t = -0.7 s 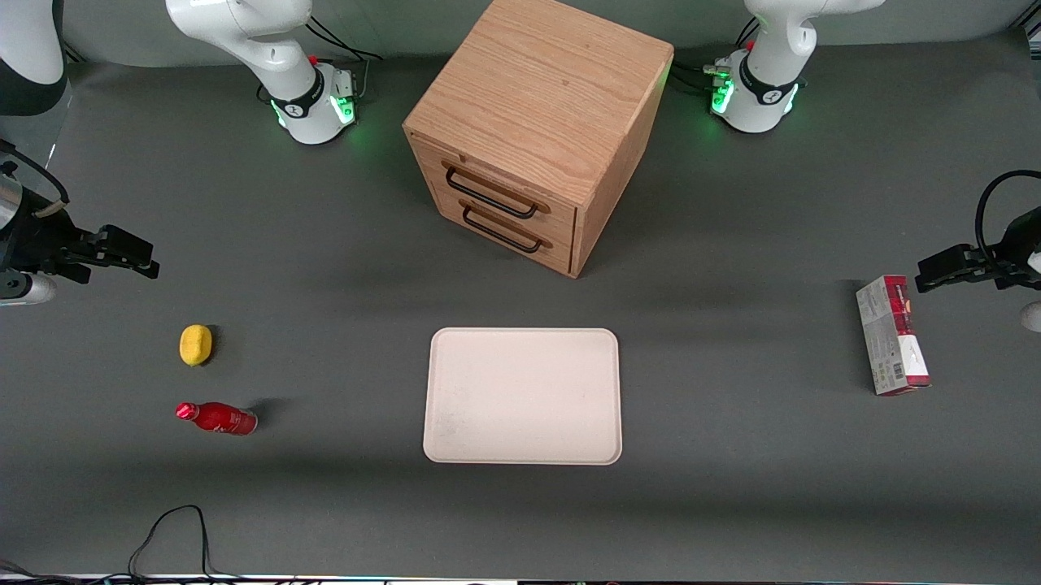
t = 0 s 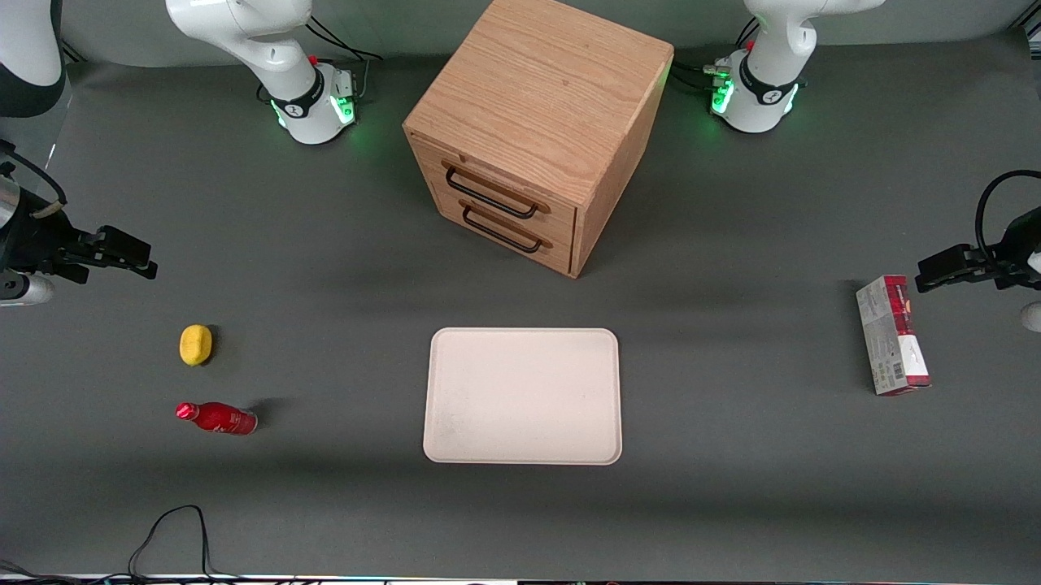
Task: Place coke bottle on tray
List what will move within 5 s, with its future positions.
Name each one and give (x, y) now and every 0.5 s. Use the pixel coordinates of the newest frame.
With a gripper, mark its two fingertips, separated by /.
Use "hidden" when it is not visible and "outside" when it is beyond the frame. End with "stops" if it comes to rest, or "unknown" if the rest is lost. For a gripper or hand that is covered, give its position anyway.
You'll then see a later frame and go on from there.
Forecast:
red coke bottle: (220, 418) (220, 418) (220, 418) (220, 418) (220, 418) (220, 418) (220, 418) (218, 418) (193, 407) (131, 364) (113, 309)
gripper: (90, 278)/(153, 274) (24, 324)/(89, 318) (32, 375)/(98, 367) (80, 388)/(139, 380) (136, 413)/(188, 406) (159, 417)/(208, 411) (169, 417)/(215, 411) (188, 416)/(205, 414) (172, 416)/(189, 413) (76, 349)/(97, 345) (55, 296)/(80, 290)

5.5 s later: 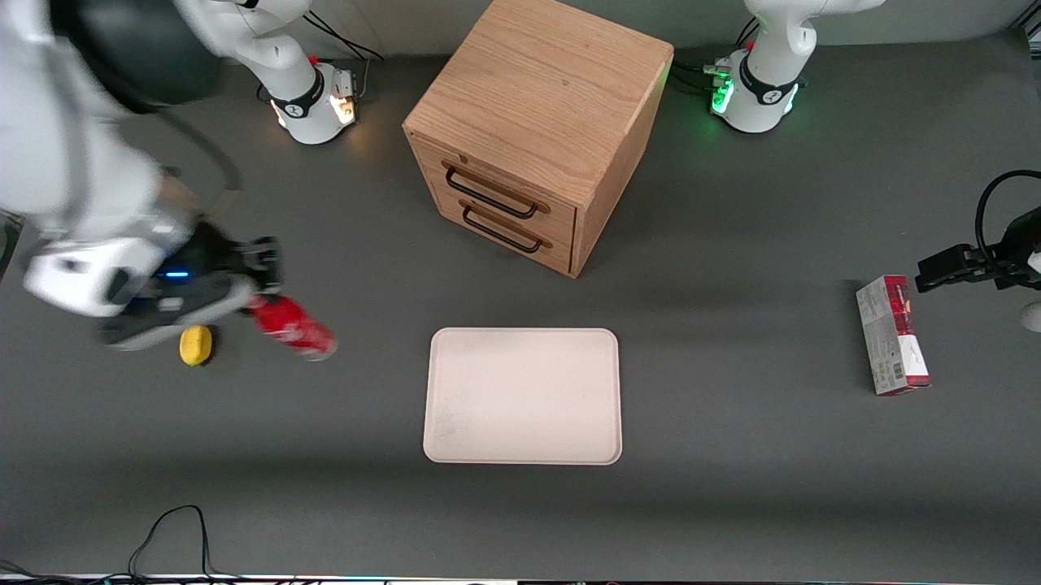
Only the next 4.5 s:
red coke bottle: (288, 323) (412, 317) (431, 357) (442, 396) hidden hidden (446, 413) stops
gripper: (259, 310)/(282, 300) (392, 302)/(412, 290) (423, 365)/(440, 355) (429, 396)/(445, 387) (431, 404)/(449, 394) (411, 407)/(459, 381) (349, 341)/(407, 312) (188, 310)/(252, 295) (120, 294)/(182, 285) (100, 290)/(163, 284)

